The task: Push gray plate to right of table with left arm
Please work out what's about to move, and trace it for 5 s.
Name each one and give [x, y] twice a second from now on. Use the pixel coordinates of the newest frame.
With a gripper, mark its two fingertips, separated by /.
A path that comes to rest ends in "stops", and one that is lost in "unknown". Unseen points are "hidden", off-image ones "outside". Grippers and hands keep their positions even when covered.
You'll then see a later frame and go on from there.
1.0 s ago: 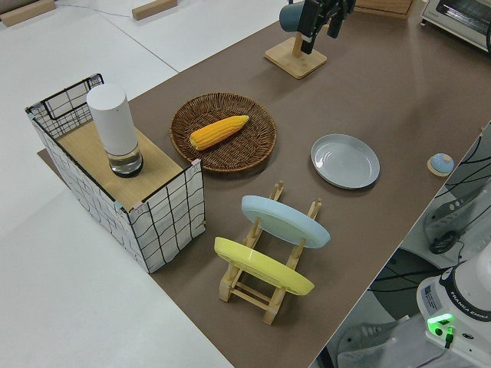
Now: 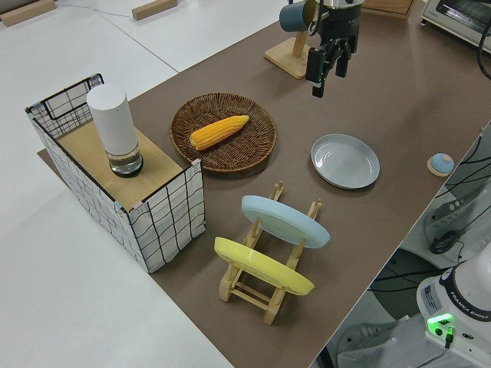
gray plate: [345, 161] [345, 161] [345, 161] [345, 161] [345, 161] [347, 159] [349, 157] [354, 151] [367, 137] [378, 127] [389, 114]
black robot gripper: [318, 96]/[341, 76] [322, 149]/[342, 125] [329, 178]/[345, 156] [335, 194]/[347, 177] [336, 189]/[341, 181] [338, 185]/[341, 181] [340, 183]/[343, 179] [345, 175]/[348, 172] [359, 160]/[362, 157] [372, 149]/[375, 146] [385, 135]/[388, 131]

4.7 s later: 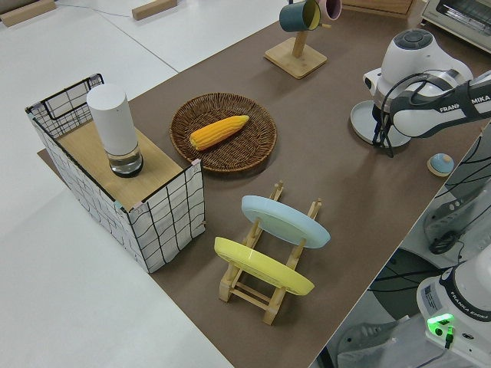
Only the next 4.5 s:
gray plate: [381, 123] [393, 109] [401, 98] [406, 92] [410, 86] stops
black robot gripper: [376, 146]/[379, 142] [389, 130]/[392, 126] [399, 118]/[402, 114] [404, 111]/[407, 107] [408, 105]/[411, 100] [406, 102]/[411, 92] [404, 99]/[411, 84] [388, 97]/[398, 79] [365, 97]/[377, 76] [341, 97]/[357, 73]

